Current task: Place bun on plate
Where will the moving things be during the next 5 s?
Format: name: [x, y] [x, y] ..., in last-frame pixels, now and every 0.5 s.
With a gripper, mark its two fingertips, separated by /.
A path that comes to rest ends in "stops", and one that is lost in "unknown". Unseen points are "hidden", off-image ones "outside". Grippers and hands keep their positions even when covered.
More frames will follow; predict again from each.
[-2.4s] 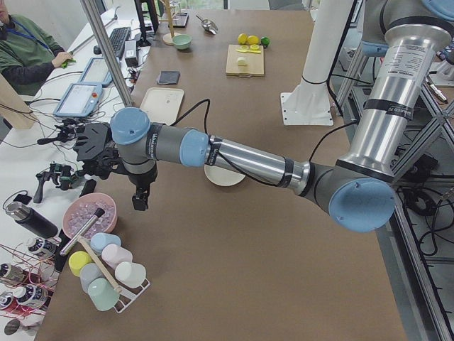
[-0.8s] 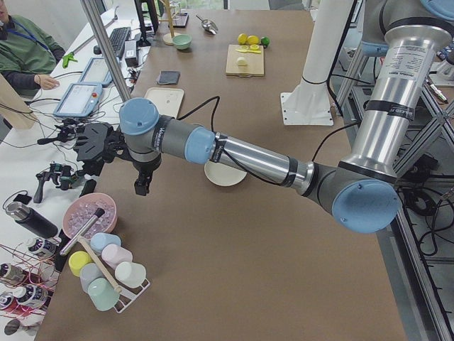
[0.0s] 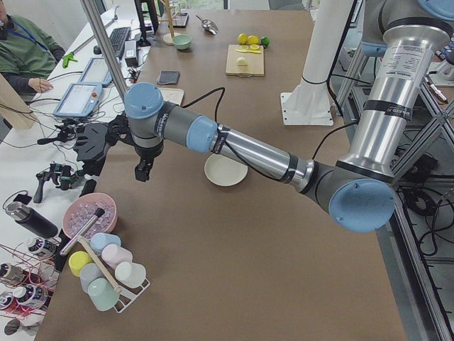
robot's left gripper: [148, 176]/[159, 154] [153, 173]/[164, 151] [157, 172]/[168, 150] [162, 171]/[174, 151] [175, 178]/[188, 160] [189, 186]/[202, 171] [197, 186]/[211, 172] [202, 181]/[215, 168] [203, 181]/[215, 169] [202, 182]/[213, 171] [202, 182]/[212, 173]

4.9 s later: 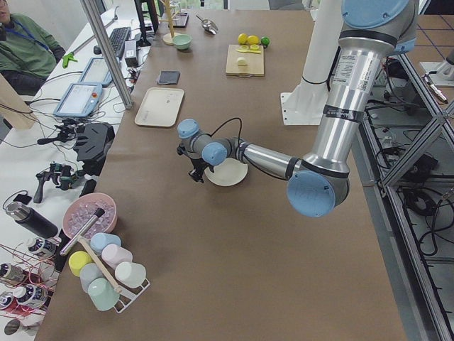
round cream plate: [226, 169] [219, 161] [212, 152] [211, 139] [216, 121] [222, 103] [224, 104] stops
robot's left gripper: [202, 182]/[212, 172] [207, 179]/[208, 178] [200, 172]/[200, 171] [190, 143]/[190, 142] [200, 118]/[200, 117] [215, 112]/[215, 112] [220, 110]/[221, 109] [211, 109]/[217, 100] [186, 111]/[194, 97] [161, 131]/[173, 117] [150, 141]/[164, 127]
robot's right gripper: [201, 8]/[201, 3] [201, 9]/[201, 4] [200, 9]/[200, 4] [200, 9]/[200, 4] [200, 10]/[200, 5] [201, 11]/[200, 6] [201, 12]/[200, 7] [199, 12]/[198, 7] [199, 15]/[198, 10] [206, 29]/[205, 24] [217, 43]/[216, 37]

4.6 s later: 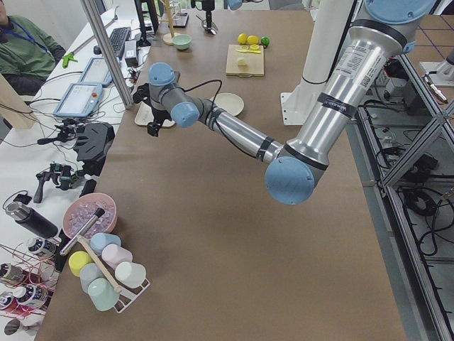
pale bun: [242, 61] [242, 61] [242, 61] [242, 61] [242, 61] [242, 61] [239, 60] [232, 56] [225, 55] [220, 69] [215, 83]
robot's left gripper: [157, 135]/[169, 121] [151, 143]/[164, 128] [151, 148]/[165, 133] [154, 150]/[168, 135] [153, 151]/[167, 137] [153, 153]/[167, 139] [156, 154]/[170, 140] [161, 156]/[174, 142] [160, 159]/[174, 144] [156, 159]/[170, 145] [152, 157]/[165, 141]
robot's right gripper: [208, 34]/[208, 28] [220, 46]/[219, 40] [233, 57]/[231, 50] [239, 61]/[237, 53] [241, 63]/[239, 54] [242, 64]/[240, 56] [242, 65]/[240, 58] [240, 61]/[239, 60] [224, 55]/[224, 54] [214, 62]/[214, 61] [211, 81]/[210, 81]

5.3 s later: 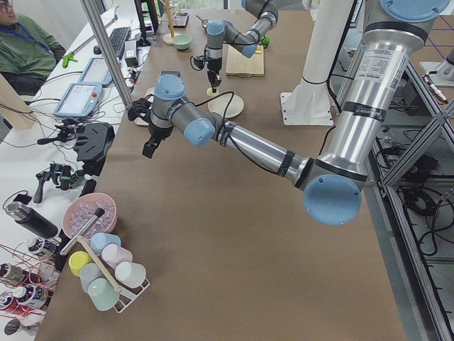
pale bun: [212, 92] [215, 97] [217, 102] stops
robot's left gripper: [149, 157]/[162, 141] [143, 159]/[156, 142] [141, 162]/[153, 144] [138, 162]/[150, 144] [133, 169]/[144, 149] [120, 171]/[128, 148] [111, 185]/[121, 162] [110, 193]/[118, 170] [116, 202]/[121, 177] [118, 209]/[123, 183] [117, 210]/[121, 184]
robot's right gripper: [213, 92]/[212, 92] [220, 100]/[219, 98] [228, 98]/[220, 92] [225, 93]/[218, 87] [200, 68]/[196, 61] [186, 38]/[183, 31] [185, 20]/[184, 14] [187, 11]/[188, 5] [190, 9]/[191, 3] stops

